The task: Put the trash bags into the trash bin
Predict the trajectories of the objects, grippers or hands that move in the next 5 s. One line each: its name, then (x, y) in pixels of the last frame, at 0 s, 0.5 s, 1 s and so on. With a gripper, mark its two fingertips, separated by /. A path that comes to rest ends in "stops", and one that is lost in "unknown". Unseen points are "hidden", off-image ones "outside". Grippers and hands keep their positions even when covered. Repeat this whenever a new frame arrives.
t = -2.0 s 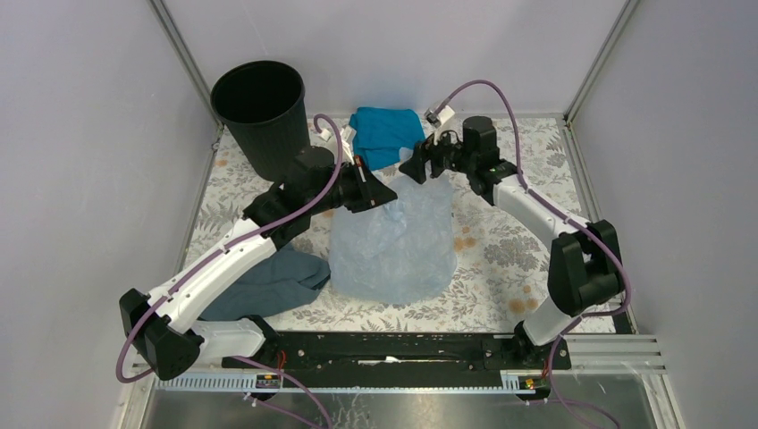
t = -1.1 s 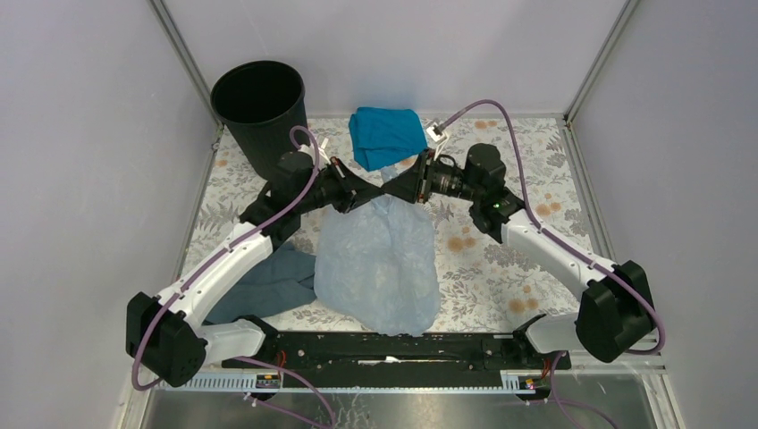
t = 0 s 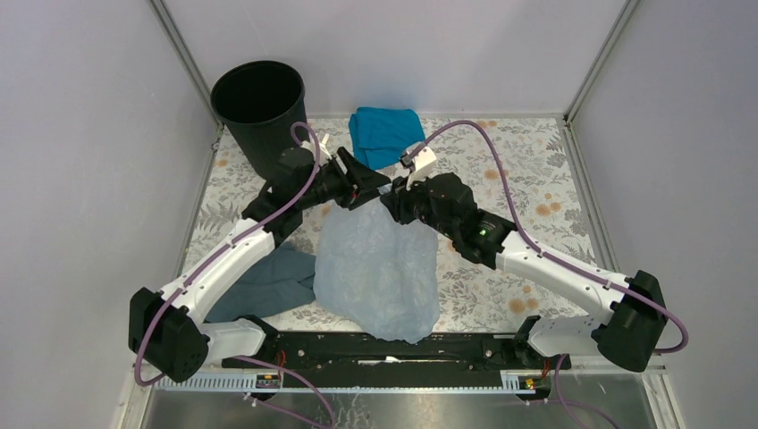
translucent pale blue trash bag: (377, 267) (398, 244) (426, 232) (459, 228) (459, 227) (462, 224) (490, 194) (537, 118) (469, 74) (362, 90) (364, 139)
black trash bin: (263, 118) (263, 118) (263, 118) (263, 118) (258, 133) (323, 150) (358, 186) (371, 203) (374, 210) stops
robot's left gripper: (381, 190)/(389, 179) (298, 140)/(332, 128) (287, 102)/(323, 101) (282, 98)/(310, 99) (301, 103)/(304, 103) (372, 123)/(372, 123) (403, 183)/(403, 183) (412, 198)/(421, 205) (395, 192)/(414, 207) (317, 178)/(347, 196) (312, 170)/(351, 179)
robot's right gripper: (381, 197)/(387, 194) (416, 181)/(416, 181) (448, 178)/(448, 178) (459, 181)/(459, 181) (459, 181)/(459, 181) (478, 177)/(478, 177) (530, 152)/(530, 152) (510, 70)/(510, 70) (427, 25)/(427, 25) (379, 64)/(379, 64) (408, 115)/(408, 115)

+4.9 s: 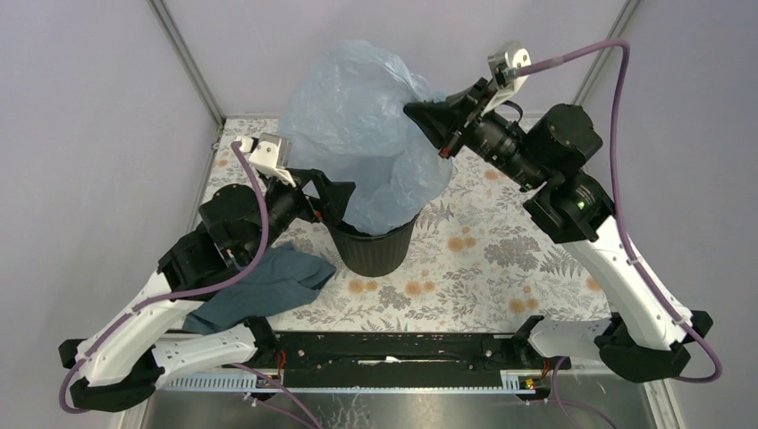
translucent pale blue trash bag: (364, 137) (370, 150) (374, 156) (381, 170) (376, 184) (372, 187) (369, 195) (389, 208) (396, 210) stops
black trash bin: (371, 211) (369, 211) (368, 211) (368, 211) (366, 214) (361, 218) (361, 220) (386, 222) (392, 223) stops
robot's left gripper: (315, 171)/(353, 181) (299, 133)/(340, 129) (284, 113)/(301, 98) (361, 166)/(369, 167) (348, 198)/(359, 198) (329, 183)/(358, 185) (302, 209)/(322, 209) (344, 193)/(350, 192) (320, 187)/(352, 188) (366, 173)/(385, 169) (378, 171)/(385, 168)
robot's right gripper: (405, 105)/(405, 105) (406, 141)/(406, 141) (411, 152)/(411, 152) (404, 153)/(404, 153) (370, 154)/(370, 154) (388, 165)/(388, 165) (373, 182)/(373, 182) (376, 187)/(376, 187) (388, 182)/(388, 182) (379, 190)/(379, 190) (378, 190)/(378, 190)

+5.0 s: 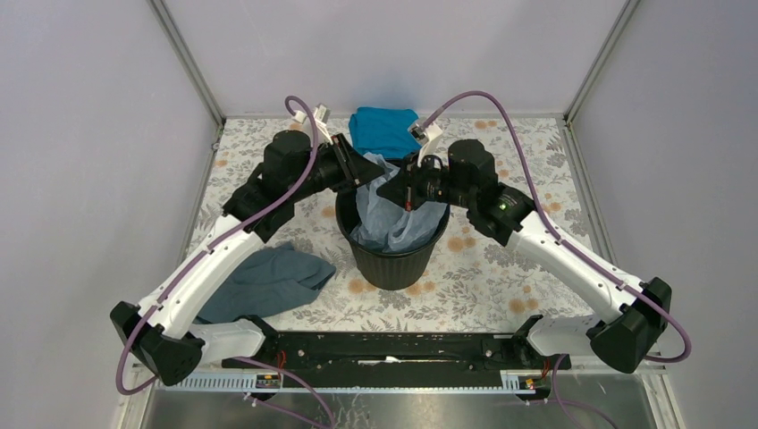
translucent pale blue trash bag: (397, 211) (396, 210) (396, 211) (389, 214) (385, 208) (382, 202) (380, 200) (380, 200) (378, 200) (374, 198) (372, 199)
robot's left gripper: (379, 170)/(383, 169) (371, 173)/(371, 173) (371, 181)/(371, 181) (316, 195)/(316, 195) (327, 198)/(327, 198) (331, 188)/(331, 188) (321, 180)/(321, 180) stops
robot's right gripper: (378, 190)/(378, 190) (394, 200)/(423, 190) (399, 189)/(401, 189) (447, 218)/(447, 218) (444, 191)/(444, 191) (437, 164)/(438, 163) (424, 183)/(458, 178) (438, 166)/(462, 181) (421, 171)/(443, 185) (403, 180)/(420, 185) (385, 207)/(405, 204)

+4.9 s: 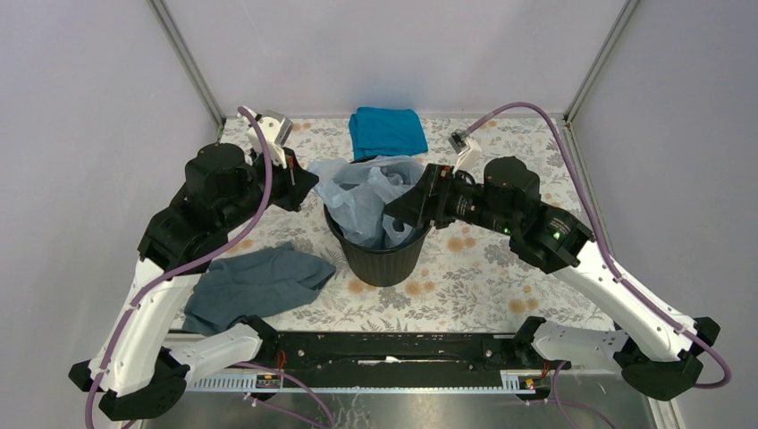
robot's left gripper: (317, 176)/(317, 176) (316, 175)/(316, 175) (317, 175)/(317, 175) (317, 175)/(317, 175) (317, 175)/(317, 175) (316, 176)/(316, 176) (300, 175)/(308, 175) (284, 205)/(318, 193) (332, 224)/(350, 211) (313, 222)/(313, 222) (309, 252)/(309, 252)
robot's right gripper: (385, 207)/(404, 204) (394, 218)/(416, 206) (395, 194)/(422, 193) (410, 180)/(441, 184) (418, 169)/(443, 174) (428, 170)/(428, 170) (415, 176)/(415, 176) (405, 191)/(405, 191) (408, 195)/(408, 195) (417, 226)/(417, 226) (433, 268)/(433, 268)

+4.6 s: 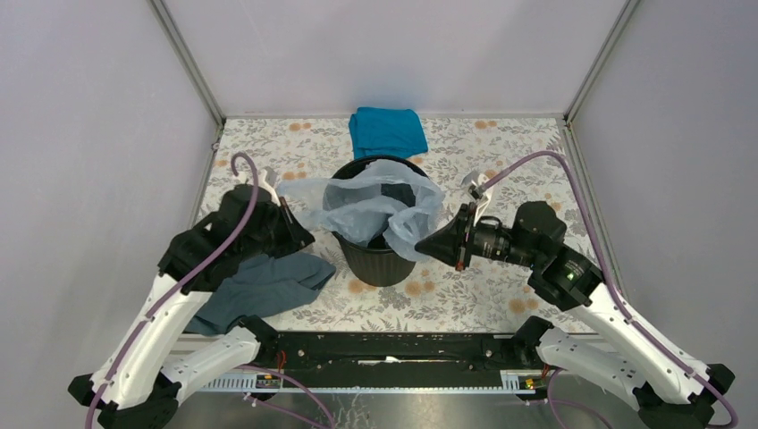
robot's left gripper: (312, 238)/(312, 238) (310, 255)/(310, 255) (317, 252)/(317, 252) (312, 251)/(312, 251) (311, 253)/(311, 253) (310, 250)/(310, 250) (302, 247)/(302, 247) (286, 238)/(313, 236) (274, 208)/(312, 205) (292, 184)/(321, 182) (296, 168)/(314, 166)
robot's right gripper: (415, 245)/(415, 245) (439, 263)/(442, 261) (437, 271)/(458, 249) (431, 260)/(451, 257) (420, 264)/(431, 257) (441, 247)/(444, 248) (456, 257)/(459, 257) (455, 239)/(486, 227) (436, 212)/(462, 204) (437, 188)/(449, 184) (435, 175)/(436, 175)

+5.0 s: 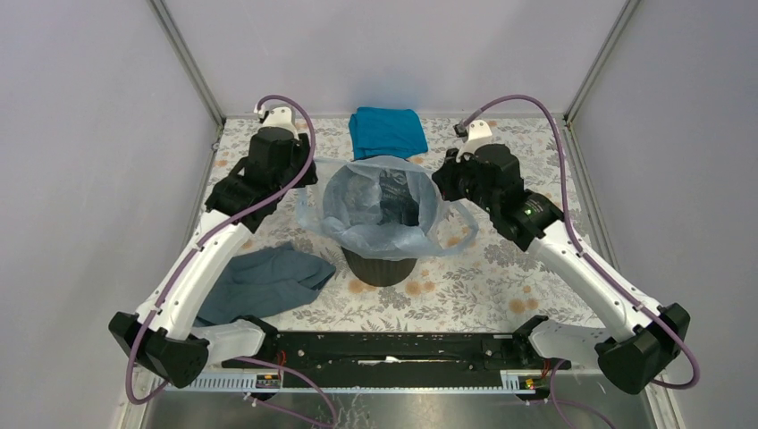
robot's left gripper: (296, 167)/(313, 165) (304, 164)/(322, 160) (305, 169)/(330, 164) (316, 165)/(326, 163) (322, 177)/(330, 175) (322, 176)/(329, 174) (324, 177)/(330, 175) (325, 176)/(328, 175) (324, 211)/(325, 210) (324, 219)/(326, 218) (308, 218)/(328, 212)
robot's right gripper: (434, 175)/(435, 175) (433, 169)/(433, 169) (424, 168)/(433, 166) (421, 164)/(424, 164) (451, 169)/(465, 169) (439, 179)/(446, 180) (426, 176)/(430, 176) (425, 173)/(425, 173) (426, 180)/(426, 180) (437, 184)/(456, 188) (444, 228)/(467, 232)

